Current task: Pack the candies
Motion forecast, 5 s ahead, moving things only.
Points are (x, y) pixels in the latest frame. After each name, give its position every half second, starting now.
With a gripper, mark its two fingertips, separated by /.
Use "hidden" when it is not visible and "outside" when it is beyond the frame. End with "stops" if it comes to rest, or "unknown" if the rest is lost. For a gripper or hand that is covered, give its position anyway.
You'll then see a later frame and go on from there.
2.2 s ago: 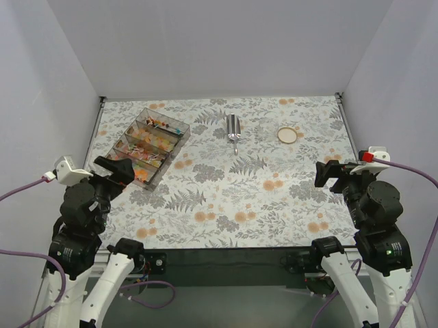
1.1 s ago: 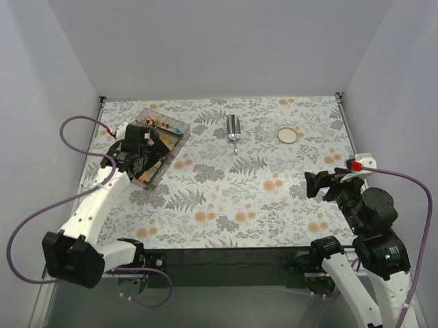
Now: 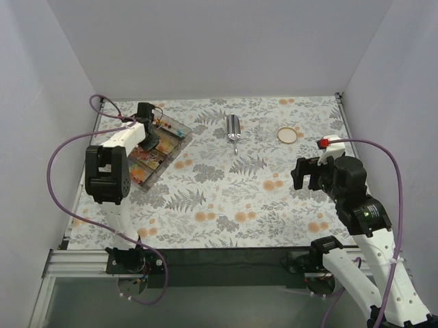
clear compartment candy box: (149, 150) (159, 154) (166, 160) (173, 165) (180, 167) (186, 169) stops
clear round jar: (268, 131) (268, 131) (268, 131) (268, 131) (268, 131) (268, 131) (268, 131) (268, 131) (266, 135) (253, 163) (237, 204)
robot's left gripper: (151, 150)/(153, 148) (159, 156)/(160, 155) (165, 163)/(166, 162) (175, 169)/(176, 168) (182, 171)/(184, 169) (194, 175)/(197, 171) (174, 166)/(190, 154) (156, 163)/(177, 154) (156, 165)/(178, 158) (161, 167)/(183, 161) (164, 167)/(186, 160)
robot's right gripper: (292, 171)/(317, 166) (290, 172)/(314, 166) (287, 175)/(311, 168) (282, 178)/(304, 169) (279, 177)/(301, 171) (276, 169)/(299, 165) (279, 140)/(296, 142) (273, 128)/(284, 129) (280, 131)/(280, 131) (260, 169)/(260, 169) (243, 196)/(243, 196)

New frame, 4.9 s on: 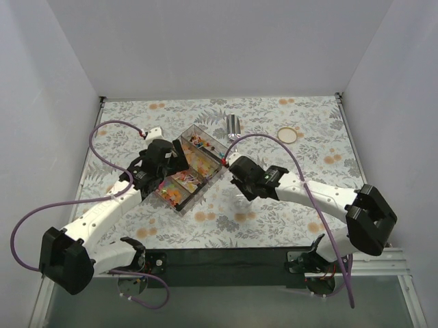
metal scoop: (234, 131) (234, 131) (234, 131) (234, 131) (231, 135) (240, 127) (242, 142) (242, 151) (241, 154) stops
robot's left gripper: (163, 166)/(185, 159) (164, 166)/(186, 159) (160, 169)/(182, 163) (159, 173)/(180, 166) (159, 174)/(181, 166) (168, 156)/(190, 148) (197, 134)/(217, 126) (212, 138)/(229, 130) (214, 149)/(229, 142) (213, 151)/(227, 145) (212, 153)/(227, 147)
robot's right gripper: (249, 190)/(249, 190) (235, 200)/(243, 192) (244, 157)/(251, 154) (235, 145)/(241, 143) (233, 144)/(236, 143) (245, 149)/(245, 149) (252, 149)/(252, 148) (254, 165)/(254, 165) (252, 167)/(252, 166) (249, 163)/(249, 163) (247, 163)/(247, 163)

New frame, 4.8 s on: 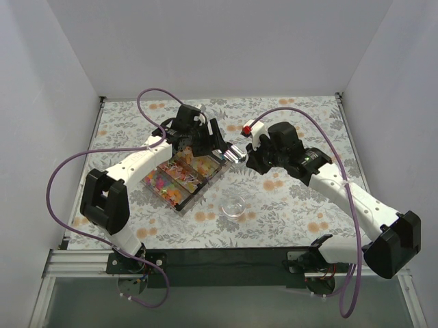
clear compartment candy box: (187, 169) (187, 169) (187, 169) (188, 168) (194, 166) (209, 162) (217, 160) (219, 159) stops
metal scoop: (238, 156) (239, 158) (240, 160) (239, 163) (237, 163) (235, 163) (235, 167) (235, 168) (234, 167) (232, 168) (226, 166)
clear round jar: (233, 206) (233, 206) (233, 206) (233, 206) (233, 206) (235, 207) (240, 209) stops
robot's left gripper: (212, 153)/(227, 148) (186, 146)/(203, 140) (150, 154)/(165, 150) (158, 155)/(166, 154) (167, 154)/(171, 154) (189, 150)/(192, 150) (194, 150)/(197, 150) stops
robot's right gripper: (247, 163)/(247, 163) (250, 166)/(250, 166) (251, 168)/(252, 168) (251, 170)/(251, 170) (250, 170)/(250, 170) (247, 167)/(247, 167) (247, 168)/(247, 168) (245, 166)/(245, 166) (248, 165)/(248, 165) (246, 169)/(246, 169) (237, 166)/(237, 166)

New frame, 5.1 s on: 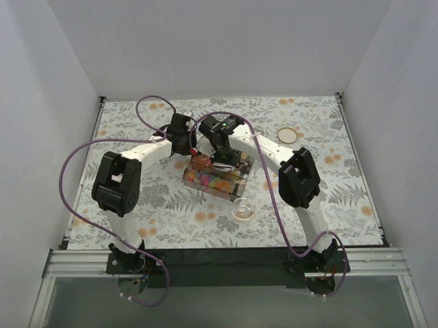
robot's right gripper: (237, 166)/(237, 166) (231, 166)/(231, 165) (231, 169)/(231, 169) (223, 164)/(223, 164) (212, 161)/(212, 161) (222, 162)/(222, 161) (242, 165)/(244, 159) (246, 168)/(247, 164) (243, 167)/(243, 167) (234, 166)/(234, 166) (231, 166)/(231, 166)

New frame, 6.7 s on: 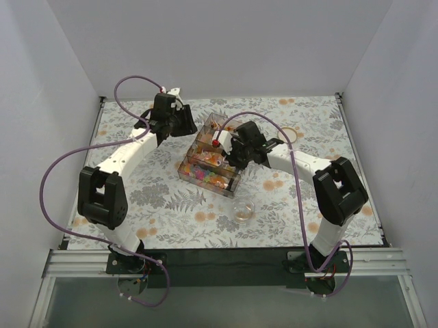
metal scoop: (219, 160) (215, 159) (213, 158) (215, 159) (220, 160) (227, 161) (240, 166) (257, 175) (259, 178) stops
clear round jar: (243, 209) (243, 209) (243, 209) (243, 209) (243, 209) (243, 209) (243, 209) (243, 209) (242, 209) (238, 206) (229, 202)
robot's left gripper: (188, 131)/(197, 129) (187, 141)/(196, 140) (188, 143)/(197, 142) (188, 143)/(197, 142) (187, 141)/(196, 139) (186, 146)/(195, 144) (196, 168)/(206, 167) (209, 183)/(220, 182) (222, 195)/(233, 195) (227, 207)/(236, 208) (222, 201)/(224, 201)
robot's right gripper: (230, 164)/(230, 162) (230, 168)/(231, 166) (227, 170)/(229, 165) (226, 163)/(227, 163) (230, 165)/(230, 164) (237, 167)/(238, 166) (243, 169)/(244, 168) (266, 180)/(266, 179) (272, 190)/(273, 189) stops

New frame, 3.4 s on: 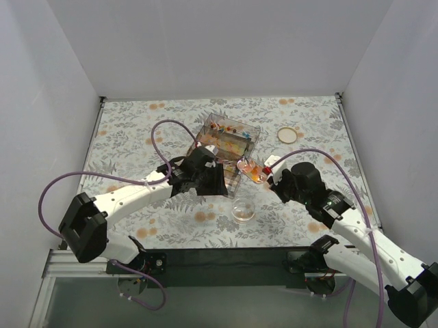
metal scoop: (257, 174) (259, 178) (259, 178) (259, 178) (255, 178) (244, 179) (233, 186) (222, 191) (217, 190) (212, 194) (210, 195)
clear round jar: (243, 209) (243, 209) (238, 206) (231, 203) (217, 199) (203, 195) (203, 195) (203, 195) (205, 197) (208, 199) (209, 202)
robot's left gripper: (216, 193)/(227, 192) (225, 198)/(236, 199) (226, 204)/(232, 205) (220, 201)/(222, 201) (202, 194)/(204, 195) (186, 186)/(197, 186) (153, 173)/(175, 166) (144, 180)/(166, 171) (144, 175)/(165, 166) stops
robot's right gripper: (270, 185)/(271, 185) (273, 191)/(274, 190) (273, 190)/(274, 190) (272, 192)/(273, 191) (267, 188)/(268, 187) (259, 189)/(259, 188) (245, 196)/(246, 195) (241, 195)/(241, 194) (238, 191)/(239, 190) (235, 192)/(235, 191) (239, 187)/(239, 186)

